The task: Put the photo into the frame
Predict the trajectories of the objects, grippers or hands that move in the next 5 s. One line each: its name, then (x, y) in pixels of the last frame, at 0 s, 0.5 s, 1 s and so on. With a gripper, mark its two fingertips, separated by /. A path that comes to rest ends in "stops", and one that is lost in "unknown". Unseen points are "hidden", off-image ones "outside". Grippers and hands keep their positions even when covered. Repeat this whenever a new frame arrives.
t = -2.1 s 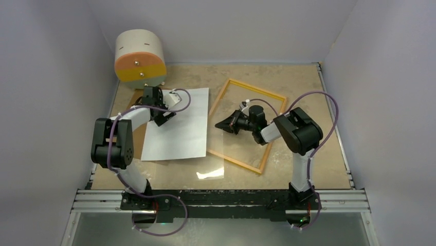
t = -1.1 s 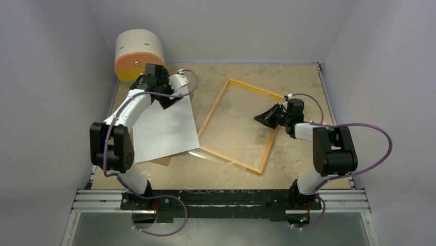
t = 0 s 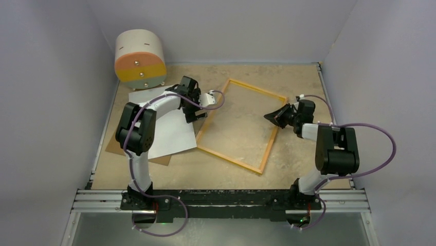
robot's left gripper: (190, 103)/(195, 120) (193, 104)/(197, 121) (200, 103)/(204, 119) (201, 105)/(204, 120) (201, 105)/(204, 121) (203, 106)/(206, 122) (203, 106)/(207, 122) (206, 105)/(210, 120) (210, 109)/(213, 122) stops
robot's right gripper: (265, 116)/(265, 116) (266, 115)/(266, 115) (267, 116)/(267, 116) (268, 116)/(268, 116) (269, 116)/(269, 116) (271, 115)/(271, 115) (272, 115)/(272, 115) (271, 113)/(272, 114) (266, 113)/(268, 120) (263, 119)/(264, 126) (265, 122)/(265, 123)

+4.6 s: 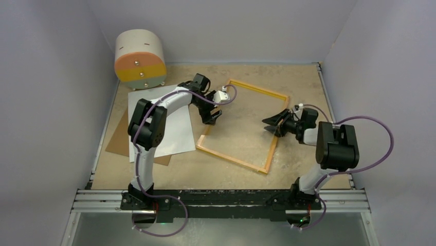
robot's left gripper: (211, 111)/(215, 124) (212, 111)/(215, 124) (211, 107)/(215, 121) (209, 105)/(212, 114) stops
robot's right gripper: (263, 120)/(265, 126) (265, 121)/(265, 121) (266, 115)/(266, 115) (265, 114)/(265, 114) (264, 112)/(264, 112) (263, 110)/(263, 110) (263, 111)/(263, 111) (264, 111)/(264, 111) (265, 109)/(265, 109) (264, 108)/(264, 108) (262, 105)/(262, 105)

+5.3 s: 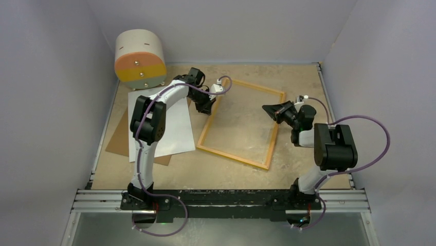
robot's right gripper: (262, 106)/(262, 106) (263, 112)/(263, 112) (262, 110)/(262, 110) (261, 107)/(261, 107) (255, 106)/(255, 106) (256, 107)/(256, 107) (261, 112)/(261, 112) (260, 113)/(260, 113) (258, 115)/(259, 116) (254, 115)/(262, 120) (254, 114)/(266, 121)

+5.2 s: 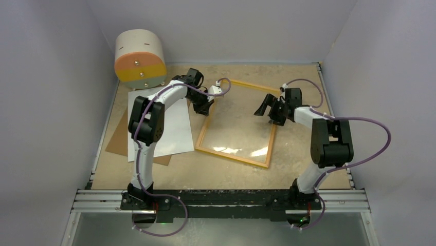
robot's left gripper: (208, 115)/(209, 115) (208, 115)/(209, 115) (208, 115)/(209, 115) (208, 115)/(209, 115) (209, 115)/(209, 116) (210, 120)/(211, 121) (198, 105)/(199, 106) (129, 118)/(130, 119) (124, 126)/(125, 127) (131, 131)/(132, 132) (131, 131)/(132, 132)
robot's right gripper: (255, 114)/(269, 121) (259, 112)/(274, 119) (263, 115)/(275, 120) (262, 137)/(266, 138) (263, 147)/(267, 149) (259, 126)/(271, 131) (235, 95)/(250, 99) (184, 109)/(196, 110) (184, 111)/(196, 112) (182, 114)/(191, 116) (181, 116)/(188, 121)

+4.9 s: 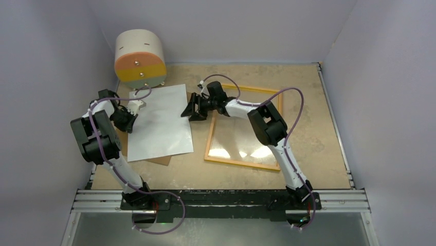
white photo sheet: (159, 122) (158, 120) (154, 121) (156, 122) (161, 122) (188, 116) (211, 119) (235, 122) (243, 124) stops
robot's left gripper: (131, 131)/(132, 132) (132, 131)/(133, 132) (132, 131)/(133, 131) (132, 131)/(133, 131) (133, 130)/(134, 131) (134, 122)/(140, 127) (146, 123)/(152, 129) (148, 122)/(153, 128) stops
robot's right gripper: (182, 116)/(189, 120) (179, 112)/(184, 118) (174, 106)/(175, 113) (174, 117)/(178, 122) (181, 124)/(181, 124) (215, 117)/(215, 117) (259, 134)/(259, 134) (267, 123)/(267, 123) (266, 123)/(266, 123) (260, 119)/(271, 121) (264, 113)/(283, 116)

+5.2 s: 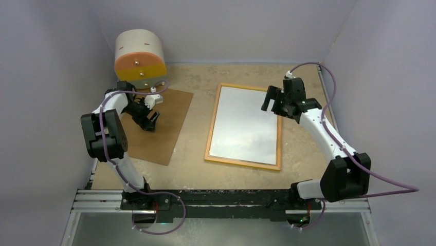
brown backing board: (151, 124) (151, 124) (151, 124) (159, 125) (166, 127) (164, 129) (163, 125) (171, 125) (181, 124) (189, 113) (193, 97)
robot's left gripper: (146, 121)/(154, 130) (113, 112)/(126, 119) (104, 111)/(119, 117) (117, 111)/(130, 118) (128, 114)/(139, 123) (129, 111)/(140, 120) (129, 109)/(139, 118) (145, 113)/(153, 122) (150, 107)/(160, 118) (162, 92)/(166, 115) (174, 111)/(172, 135)
robot's right gripper: (263, 108)/(281, 113) (205, 108)/(221, 110) (187, 120)/(203, 121) (186, 120)/(201, 123) (186, 120)/(202, 124) (185, 124)/(196, 132) (179, 114)/(184, 122) (179, 112)/(184, 118) (193, 120)/(193, 120) (211, 101)/(211, 101) (210, 92)/(210, 92)

